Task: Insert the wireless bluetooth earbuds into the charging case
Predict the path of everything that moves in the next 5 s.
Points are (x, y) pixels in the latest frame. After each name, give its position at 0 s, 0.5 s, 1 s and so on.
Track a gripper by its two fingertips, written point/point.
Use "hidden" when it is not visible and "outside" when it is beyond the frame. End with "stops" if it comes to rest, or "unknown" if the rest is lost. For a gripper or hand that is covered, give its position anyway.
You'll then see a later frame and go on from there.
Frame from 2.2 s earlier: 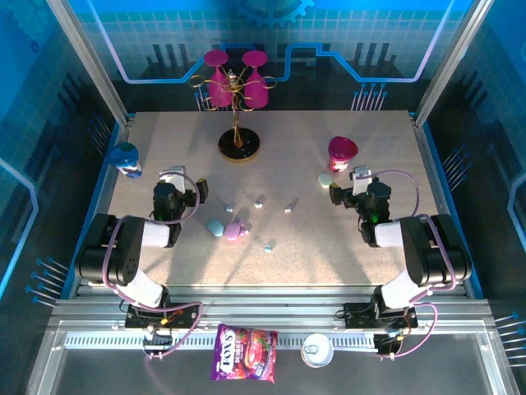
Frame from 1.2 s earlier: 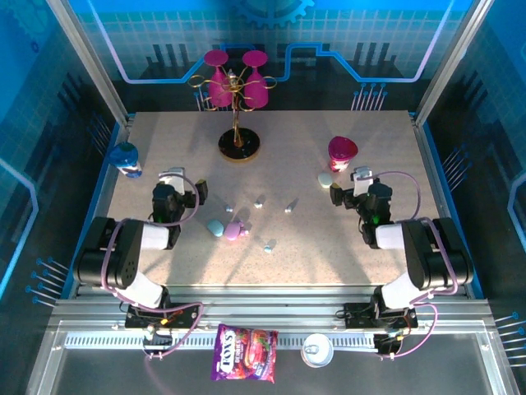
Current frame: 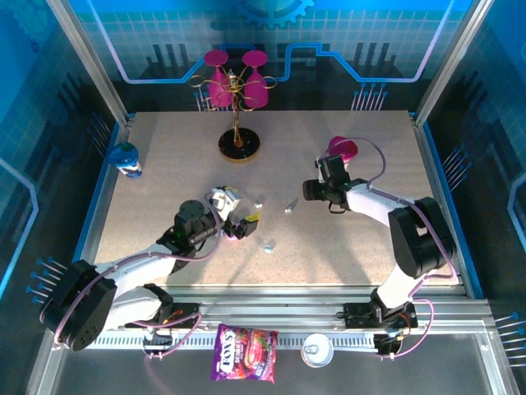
mint green charging case: hidden hidden hidden hidden (310, 196) (297, 202) (284, 205) (276, 213) (275, 218) stops
robot's left gripper: (238, 192)/(258, 214) (244, 199)/(263, 221) (248, 199)/(266, 221) (248, 199)/(266, 221) (249, 197)/(267, 219) (254, 196)/(268, 218) (267, 203)/(273, 229) (274, 212)/(275, 233) (275, 217)/(275, 231) stops
robot's right gripper: (309, 189)/(329, 187) (315, 183)/(335, 183) (318, 184)/(330, 184) (318, 185)/(327, 185) (310, 210)/(318, 208) (299, 211)/(305, 207) (288, 211)/(292, 204) (282, 222)/(284, 215) (282, 228)/(284, 221) (283, 229)/(285, 222) (282, 228)/(287, 212)

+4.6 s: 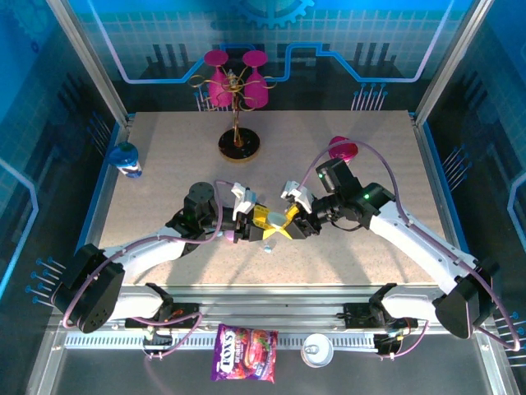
mint green charging case: (276, 220) (277, 220) (277, 218) (275, 213) stops
robot's left gripper: (275, 220)/(275, 229) (275, 220)/(275, 229) (276, 220)/(275, 230) (272, 212)/(273, 222) stops
robot's right gripper: (282, 230)/(285, 221) (283, 225)/(289, 209) (285, 220)/(297, 194) (318, 186)/(337, 178) (303, 206)/(320, 210) (291, 209)/(301, 212) (285, 206)/(295, 208) (283, 202)/(292, 205) (282, 205)/(291, 208) (280, 204)/(287, 206) (278, 205)/(284, 207)

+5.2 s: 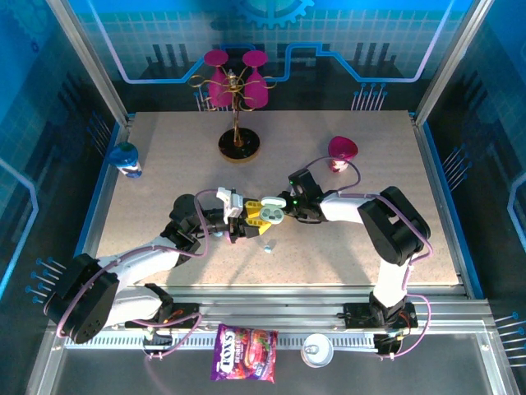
mint green charging case: (272, 211) (272, 211) (272, 210) (272, 206) (276, 203) (278, 201) (280, 199) (280, 197) (281, 195) stops
robot's left gripper: (269, 211)/(270, 221) (269, 211)/(270, 221) (269, 210)/(270, 220) (269, 206)/(271, 216) (272, 205)/(275, 213) (274, 205)/(276, 213) (276, 202)/(279, 209) (279, 201)/(281, 208) (280, 202)/(281, 210) (277, 196)/(280, 203) (274, 195)/(278, 202)
robot's right gripper: (277, 206)/(282, 208) (275, 205)/(280, 206) (277, 205)/(280, 205) (302, 192)/(306, 193) (321, 198)/(325, 198) (326, 196)/(330, 196) (323, 197)/(327, 196) (303, 198)/(307, 197) (291, 196)/(295, 195) (299, 194)/(304, 193) (326, 193)/(330, 193)

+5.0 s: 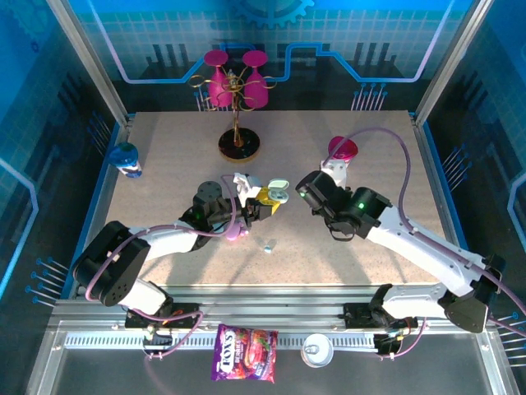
robot's right gripper: (326, 193)/(330, 193) (321, 189)/(326, 189) (320, 185)/(324, 185) (318, 186)/(322, 185) (301, 190)/(304, 190) (297, 190)/(299, 190) (296, 185)/(297, 185) (291, 188)/(291, 188) (283, 188)/(283, 188) stops

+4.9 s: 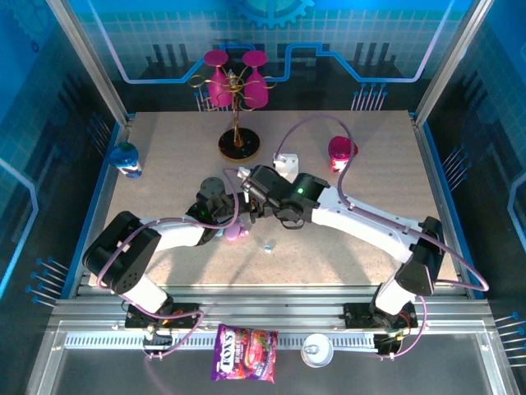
robot's left gripper: (282, 192)/(285, 199) (282, 191)/(285, 198) (282, 190)/(284, 199) (279, 191)/(282, 200) (276, 192)/(279, 201) (275, 190)/(278, 200) stops
robot's right gripper: (282, 188)/(283, 188) (275, 188)/(286, 188) (278, 189)/(296, 188) (293, 188)/(311, 186) (281, 193)/(298, 192) (280, 193)/(296, 192) (279, 186)/(293, 184) (271, 185)/(277, 184) (269, 185)/(275, 184) (271, 186)/(274, 185) (274, 183)/(277, 182)

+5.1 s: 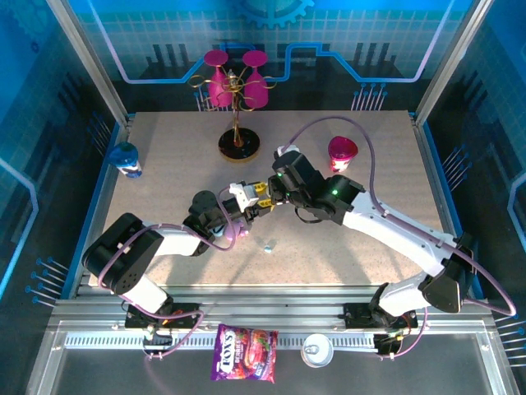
mint green charging case: (275, 188) (276, 188) (276, 190) (277, 187) (274, 185) (257, 179) (244, 176) (237, 178) stops
mint green wireless earbud: hidden hidden hidden hidden hidden (263, 181) (249, 177) (243, 180) stops
robot's left gripper: (272, 189)/(276, 197) (272, 190)/(276, 199) (273, 193)/(277, 201) (274, 190)/(278, 199) (274, 188)/(277, 196) (254, 182)/(259, 190) (238, 177)/(244, 185) (232, 181)/(239, 189) stops
robot's right gripper: (274, 183)/(277, 182) (283, 185)/(286, 185) (285, 185)/(288, 185) (284, 187)/(287, 186) (283, 185)/(297, 183) (298, 187)/(313, 187) (266, 193)/(277, 191) (249, 196)/(257, 192) (252, 206)/(258, 200) (254, 205)/(258, 201) (259, 206)/(262, 203)

